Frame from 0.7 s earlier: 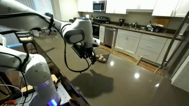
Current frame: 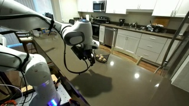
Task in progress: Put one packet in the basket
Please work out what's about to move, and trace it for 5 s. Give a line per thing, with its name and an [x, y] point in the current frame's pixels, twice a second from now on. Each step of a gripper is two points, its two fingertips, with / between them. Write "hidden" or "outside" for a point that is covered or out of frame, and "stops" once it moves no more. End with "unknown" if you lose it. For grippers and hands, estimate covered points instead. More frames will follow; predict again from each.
gripper: [92, 66]/[87, 60] [92, 64]/[87, 59] [90, 61]/[84, 57] [84, 58]/[78, 56] [81, 57]/[74, 56] [81, 54]/[74, 54] [80, 51]/[73, 50] [81, 48]/[74, 48] [83, 50]/[77, 49] [84, 51]/[78, 50] [84, 50]/[78, 50]

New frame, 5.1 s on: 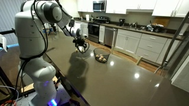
small snack packet: [83, 51] [83, 51] [82, 51] [83, 51] [83, 50] [84, 47] [86, 44] [88, 43] [90, 44] [94, 45] [99, 45]
gripper: [84, 50]/[78, 50] [84, 51]/[79, 50] [84, 51]/[79, 51] [83, 52]/[81, 51] [83, 51]/[82, 51] [85, 48]/[84, 48] [87, 45]/[86, 45] [89, 45]/[88, 45] [91, 45]/[90, 45] [95, 47]/[94, 47] [100, 46]/[99, 46]

